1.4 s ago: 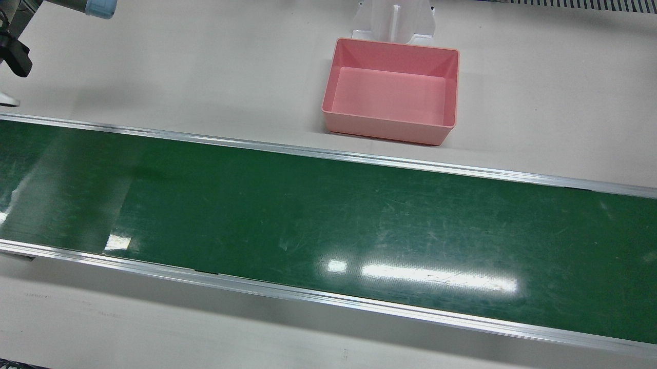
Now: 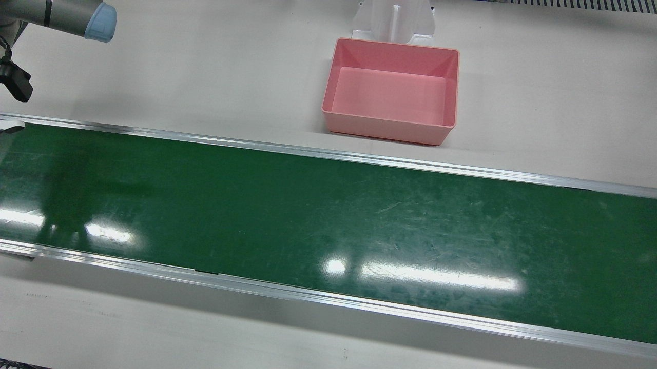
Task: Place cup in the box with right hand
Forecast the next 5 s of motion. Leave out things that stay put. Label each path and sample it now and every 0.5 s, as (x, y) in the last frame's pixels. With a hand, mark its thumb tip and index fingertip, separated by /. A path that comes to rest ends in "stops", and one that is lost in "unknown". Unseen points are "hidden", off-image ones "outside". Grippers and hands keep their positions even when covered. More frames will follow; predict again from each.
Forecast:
blue plastic cup: hidden hidden (566, 258) (527, 253) (454, 242) (381, 231) (313, 221) (249, 213) (189, 205) (133, 197) (86, 189)
five-fingered robot hand: (24, 125)/(0, 190) (25, 139)/(0, 198) (27, 152)/(0, 206) (31, 153)/(0, 211) (37, 143)/(0, 213) (43, 134)/(1, 216) (52, 155)/(12, 228) (66, 164)/(28, 235) (84, 167)/(47, 238) (101, 168)/(67, 239) (115, 168)/(89, 236)

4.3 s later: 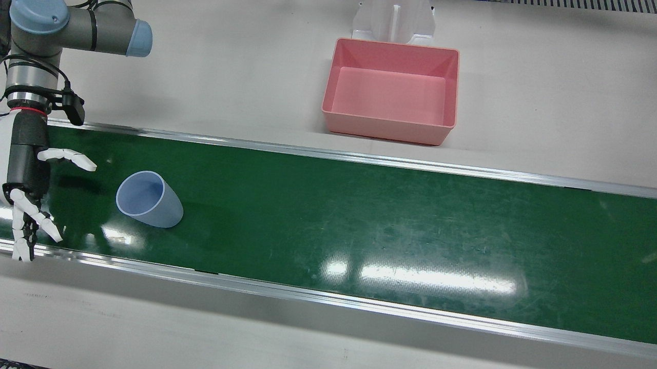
blue plastic cup: (150, 200) (103, 192) (82, 167) (85, 127) (189, 81) (320, 33) (379, 31) (383, 65) (387, 98) (389, 112) (389, 113)
five-fingered robot hand: (95, 168)/(60, 240) (110, 168)/(81, 237) (120, 146)/(98, 211) (126, 103)/(112, 163) (221, 61)/(222, 103) (339, 18)/(356, 40) (318, 21)/(335, 40) (192, 58)/(195, 90) (65, 95)/(55, 139) (13, 106)/(0, 161) (10, 103)/(0, 164)

